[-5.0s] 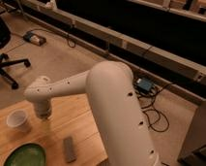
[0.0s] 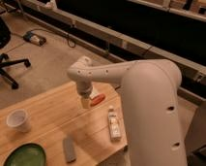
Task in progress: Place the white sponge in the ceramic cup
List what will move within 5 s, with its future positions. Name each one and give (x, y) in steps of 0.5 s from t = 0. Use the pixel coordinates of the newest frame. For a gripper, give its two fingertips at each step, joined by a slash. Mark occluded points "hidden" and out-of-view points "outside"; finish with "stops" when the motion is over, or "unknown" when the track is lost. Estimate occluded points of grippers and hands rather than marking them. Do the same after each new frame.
robot's right gripper: (87, 108)/(88, 95) (89, 106)/(90, 92) (90, 104)/(91, 90) (90, 103)/(92, 89) (90, 102)/(92, 88) (91, 102)/(92, 88) (91, 102)/(92, 88) (91, 102)/(92, 88) (91, 98)/(96, 84) (91, 94)/(100, 83) (87, 96)/(96, 85)

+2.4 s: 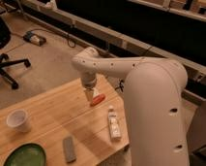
robot's right gripper: (90, 102)/(92, 88) (91, 102)/(92, 88) (91, 102)/(92, 88) (91, 100)/(94, 86) (92, 94)/(101, 82) (87, 96)/(96, 85) (88, 98)/(96, 87) (89, 99)/(97, 89) (90, 100)/(97, 92) (95, 94)/(96, 92) (95, 92)/(100, 87)

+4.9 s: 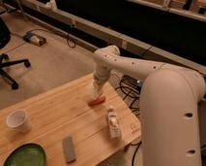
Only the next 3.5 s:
white wedge sponge: (94, 91) (94, 93) (94, 96) (93, 98) stops
red sausage: (97, 101) (98, 103) (100, 106) (101, 107) stops
robot's right gripper: (96, 91)/(100, 88) (92, 96)/(102, 87) (93, 93)/(100, 87) (91, 95)/(102, 85) (89, 95)/(102, 85) (88, 99)/(102, 89) (88, 101)/(103, 92) (91, 101)/(100, 95)

